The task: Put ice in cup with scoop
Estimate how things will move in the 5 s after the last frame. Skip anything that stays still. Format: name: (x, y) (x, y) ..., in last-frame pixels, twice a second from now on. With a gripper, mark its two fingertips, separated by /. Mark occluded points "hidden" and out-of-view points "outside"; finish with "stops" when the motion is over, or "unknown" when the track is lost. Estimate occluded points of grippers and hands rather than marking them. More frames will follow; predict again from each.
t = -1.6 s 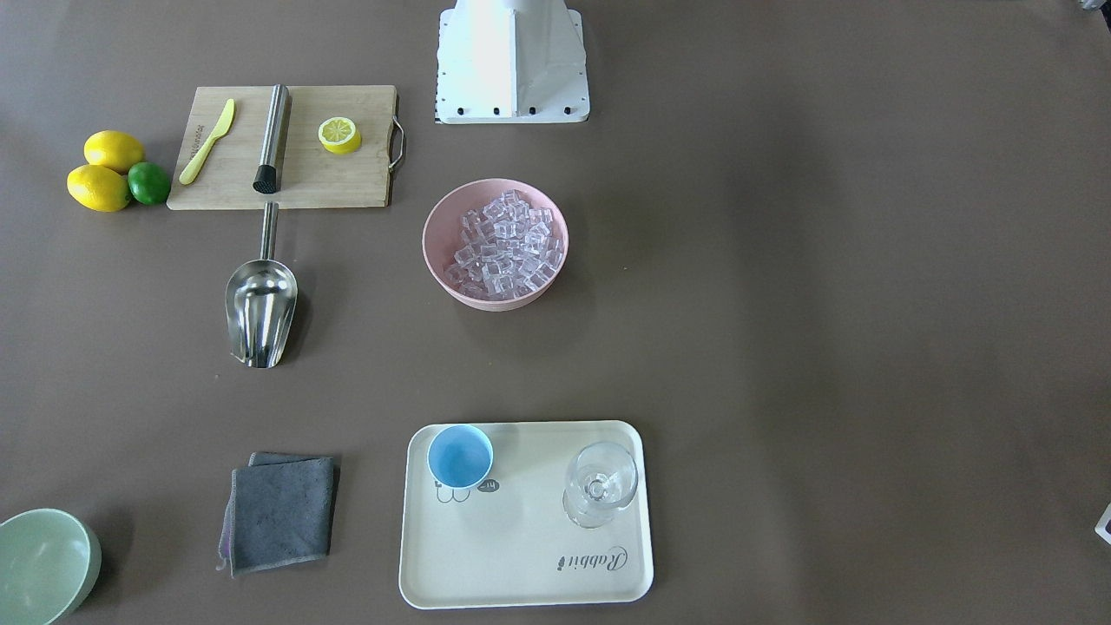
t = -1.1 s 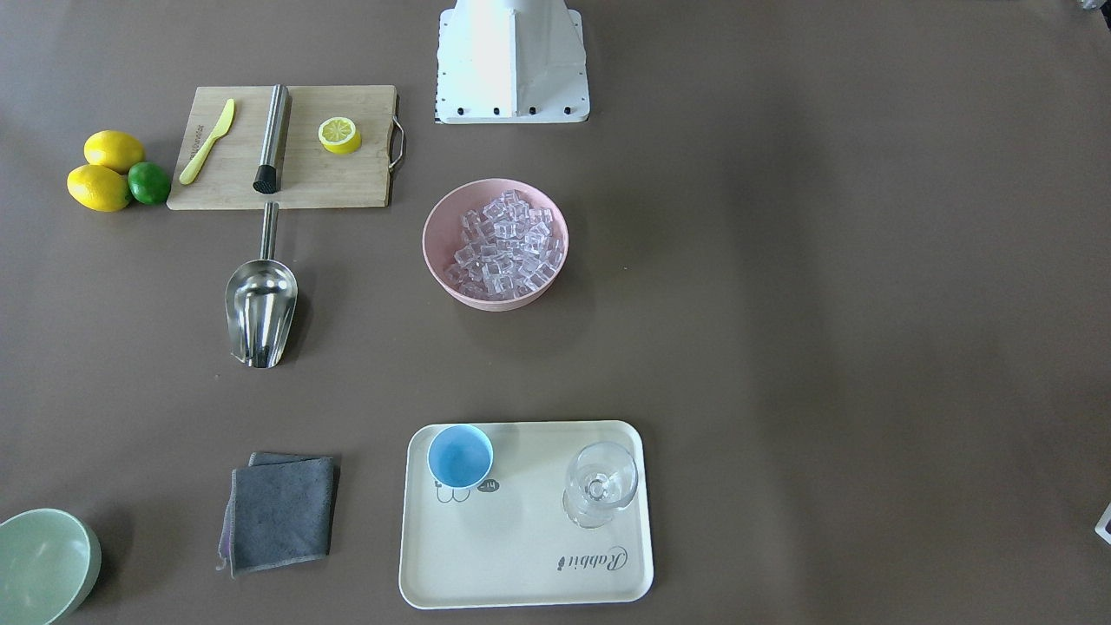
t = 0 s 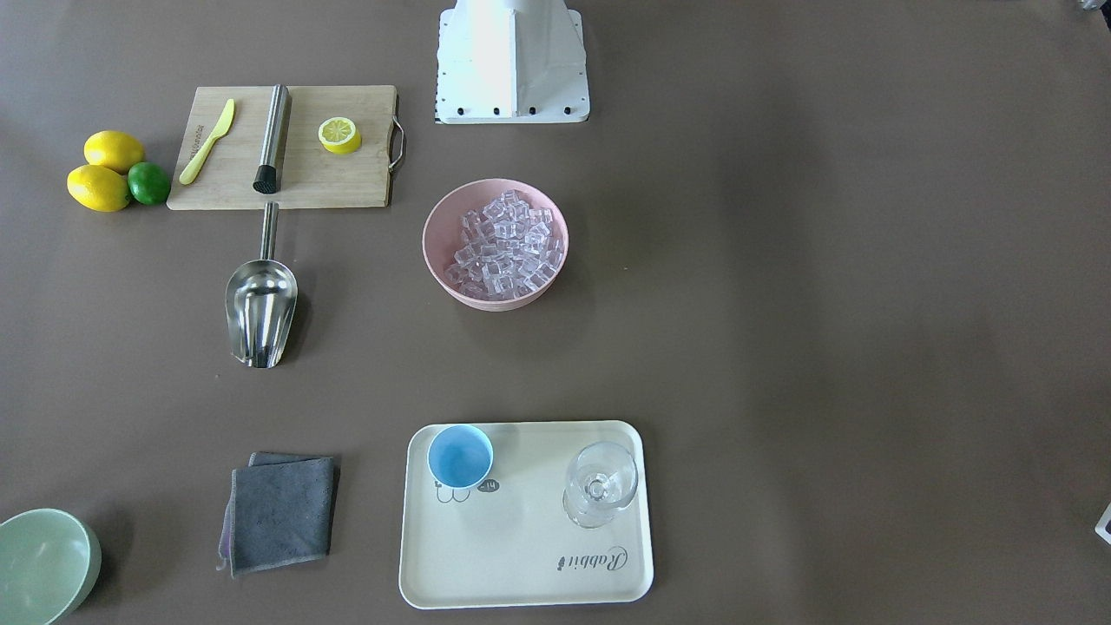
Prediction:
robot's left gripper: outside outside outside outside outside/(1093, 168) (1069, 228)/(1006, 189) (923, 238)/(880, 184) (764, 236)/(742, 184) (697, 216)/(685, 166) (675, 206)/(667, 157) (669, 217)/(658, 171)
robot's right gripper: outside outside outside (74, 232)/(1, 235) (194, 224)/(126, 223) (265, 221)/(203, 221) (288, 218)/(228, 221) (303, 221)/(244, 225) (304, 218)/(245, 222) (297, 220)/(240, 224) (290, 226)/(235, 229)

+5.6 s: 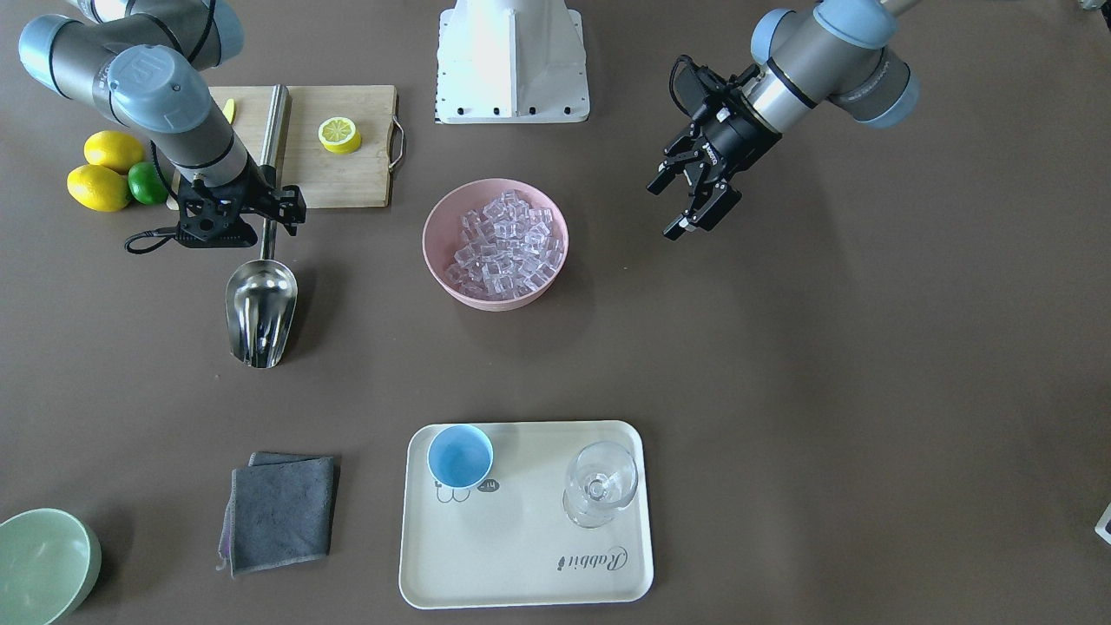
metal scoop: (262, 300) (262, 300) (262, 296) (250, 292) (229, 290) (171, 285) (112, 280) (99, 270) (174, 237) (270, 200) (331, 179)
robot's left gripper: (666, 241)/(650, 199) (656, 243)/(640, 200) (627, 250)/(617, 206) (614, 257)/(607, 211) (600, 267)/(595, 220) (596, 268)/(591, 222) (590, 273)/(587, 227) (580, 272)/(578, 226) (575, 272)/(568, 224) stops
robot's right gripper: (291, 232)/(243, 232) (286, 236)/(247, 236) (276, 235)/(262, 235) (270, 224)/(256, 225) (185, 221)/(168, 224) (102, 222)/(82, 229) (76, 210)/(57, 217) (50, 197)/(31, 207) (65, 191)/(47, 203) (180, 149)/(166, 161) (267, 108)/(257, 121)

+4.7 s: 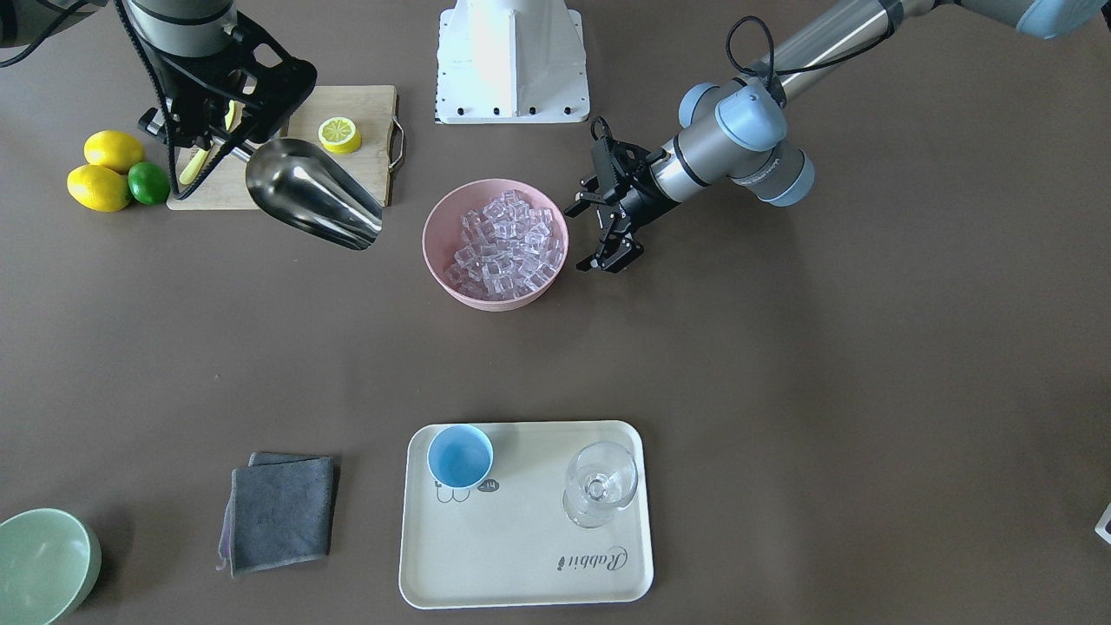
metal scoop: (302, 187) (346, 174) (390, 161) (408, 164) (421, 169) (434, 176) (444, 189) (454, 202) (458, 211) (450, 212) (439, 212)
robot's right gripper: (214, 131)/(202, 144) (288, 99)/(278, 112) (323, 90)/(313, 103) (350, 94)/(341, 106) (353, 98)/(345, 110) (362, 110)/(355, 121) (379, 135)/(372, 146) (390, 150)/(383, 161) (392, 165)/(386, 176) (372, 174)/(365, 184) (361, 182)/(355, 192)

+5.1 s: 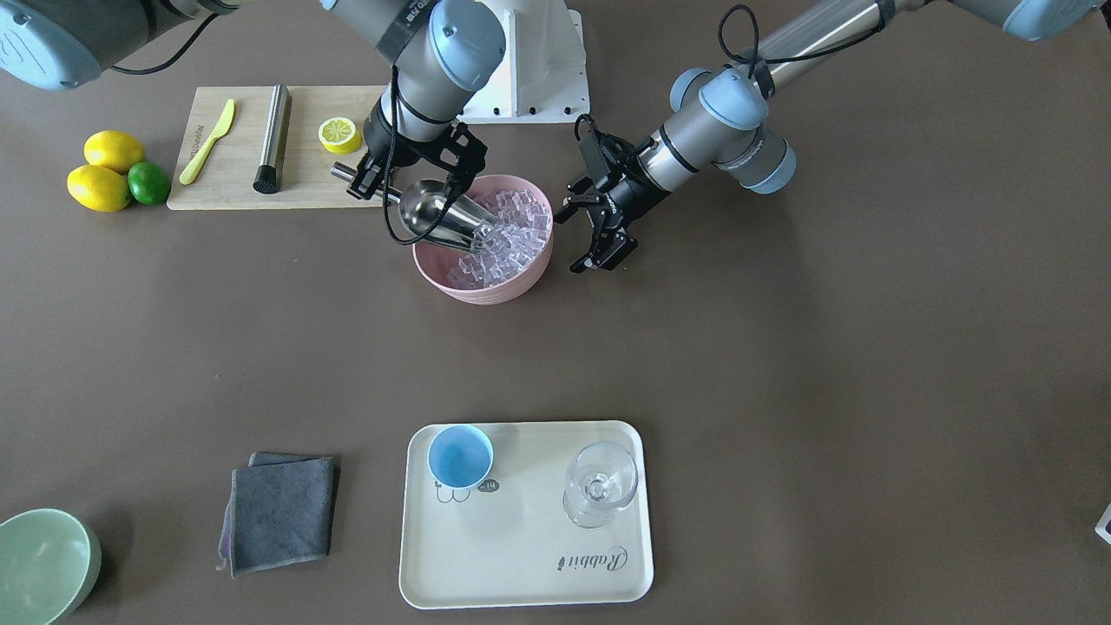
robot's right gripper: (360, 183)/(354, 194) (359, 197)/(354, 208) (363, 200)/(358, 211) (365, 200)/(359, 210) (369, 203)/(364, 213) (371, 201)/(366, 212) (373, 200)/(368, 211) (373, 197)/(368, 208) (376, 193)/(371, 204) (388, 193)/(380, 202) (385, 203)/(374, 212)

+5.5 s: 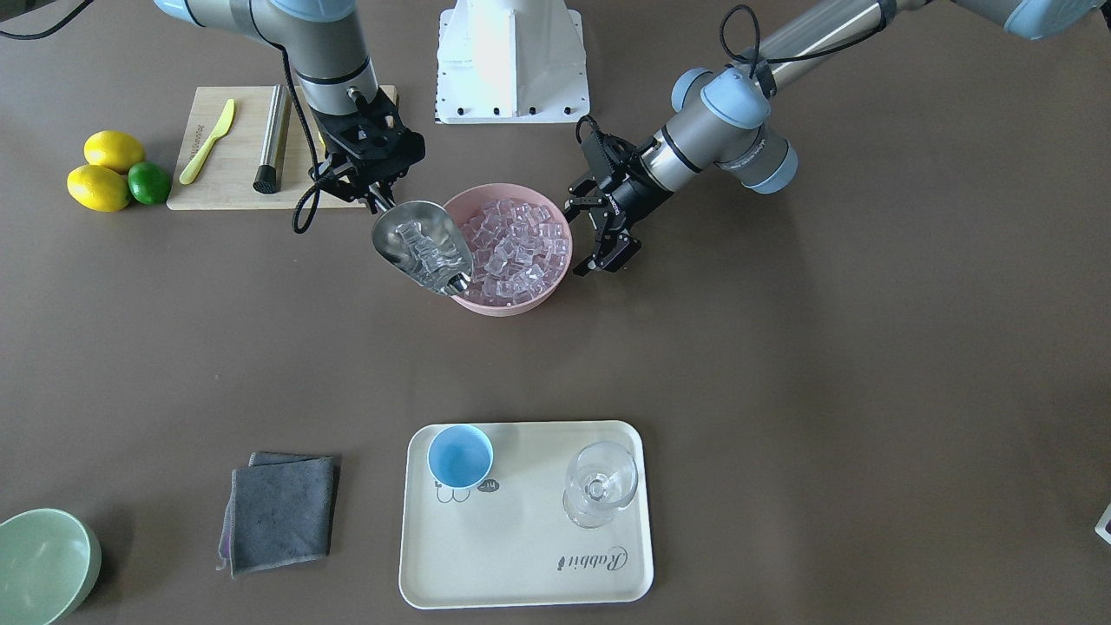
metal scoop: (415, 238) (409, 263) (403, 288) (420, 344) (444, 360) (450, 358) (448, 355) (452, 346) stops
robot's left gripper: (574, 278)/(556, 232) (582, 286)/(560, 241) (584, 286)/(562, 242) (597, 280)/(577, 233) (665, 281)/(642, 229) (763, 272)/(729, 222) (876, 277)/(825, 234) (963, 269)/(901, 234) (996, 258)/(931, 231) stops
robot's right gripper: (385, 205)/(372, 212) (387, 196)/(373, 202) (391, 215)/(377, 220) (419, 250)/(404, 253) (455, 268)/(440, 269) (464, 258)/(449, 259) (462, 258)/(447, 259) (468, 247)/(453, 248) stops

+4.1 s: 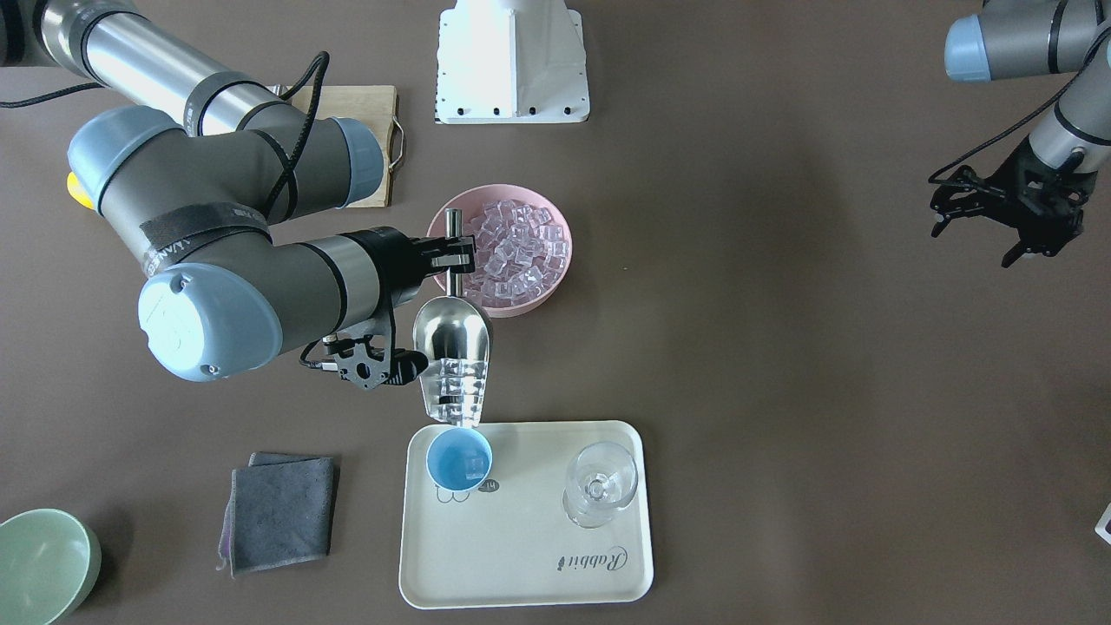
metal scoop: (453, 342) (451, 340) (450, 339) (447, 339) (444, 339) (441, 339) (364, 317) (324, 305) (290, 294) (264, 286) (266, 294)
robot's left gripper: (998, 258)/(933, 232) (1000, 258)/(935, 236) (999, 255)/(937, 234) (1062, 234)/(1002, 221) outside outside stops
robot's right gripper: (471, 243)/(456, 243) (469, 243)/(454, 243) (467, 238)/(453, 238) (468, 235)/(454, 235) (463, 236)/(449, 236) (458, 235)/(444, 236) (395, 223)/(380, 226) (312, 201)/(297, 204) (281, 206)/(267, 208) (277, 216)/(263, 218) (277, 222)/(263, 222)

